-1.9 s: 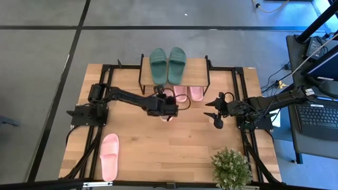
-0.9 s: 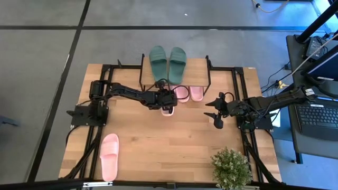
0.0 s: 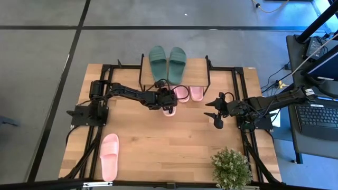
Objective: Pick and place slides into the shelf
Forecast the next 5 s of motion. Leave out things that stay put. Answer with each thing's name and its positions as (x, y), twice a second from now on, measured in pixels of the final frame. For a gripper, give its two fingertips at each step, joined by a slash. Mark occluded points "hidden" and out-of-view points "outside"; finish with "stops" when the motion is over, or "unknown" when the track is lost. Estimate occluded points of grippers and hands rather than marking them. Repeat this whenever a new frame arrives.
pink slide: (168, 100) (168, 98) (168, 98) (167, 98) (167, 98) (167, 97) (167, 95) (166, 93) (166, 89) stops
robot's left gripper: (167, 90)/(168, 92) (166, 90)/(167, 92) (168, 95)/(169, 97) (171, 104)/(172, 107) (177, 119)/(177, 124) (177, 117)/(177, 121) (174, 112)/(175, 117) (171, 109)/(172, 114) (170, 104)/(171, 109) (169, 101)/(170, 105) (167, 116)/(167, 120)

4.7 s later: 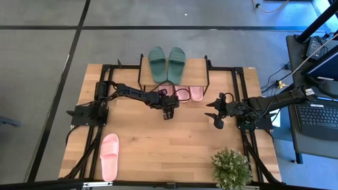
pink slide: (109, 157) (109, 157) (109, 157) (109, 157) (109, 157) (110, 156) (112, 152) (126, 147) (146, 135) (153, 125) (154, 119)
robot's left gripper: (169, 103)/(170, 107) (163, 122)/(162, 127) (148, 138)/(147, 143) (124, 156)/(124, 162) (108, 150)/(110, 155) (109, 147)/(111, 152) (110, 145)/(111, 147) (124, 141)/(124, 141) (152, 128)/(152, 128) (156, 116)/(156, 116) (155, 112)/(155, 112)

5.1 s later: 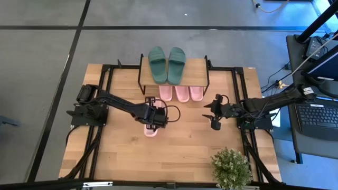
pink slide: (154, 118) (153, 113) (153, 109) (153, 105) (153, 106) (153, 107) (153, 107) (153, 106) (153, 102) (152, 98) (152, 92)
robot's left gripper: (155, 110)/(155, 110) (155, 106)/(155, 106) (153, 97)/(154, 98) (153, 96)/(154, 98) (154, 98)/(154, 102) (151, 114)/(151, 118) (160, 127)/(160, 131) (162, 130)/(162, 135) (155, 124)/(156, 129) (155, 119)/(155, 123) (155, 109)/(156, 113)

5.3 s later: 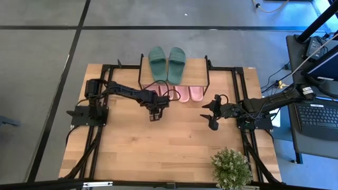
robot's left gripper: (155, 105)/(156, 109) (156, 102)/(156, 106) (160, 113)/(159, 117) (149, 95)/(150, 100) (136, 97)/(136, 101) (134, 99)/(134, 103) stops
robot's right gripper: (200, 115)/(202, 108) (200, 115)/(202, 108) (200, 113)/(201, 105) (212, 102)/(214, 94) (221, 100)/(223, 92) (220, 100)/(222, 93) (216, 103)/(218, 96) (213, 104)/(215, 97) stops

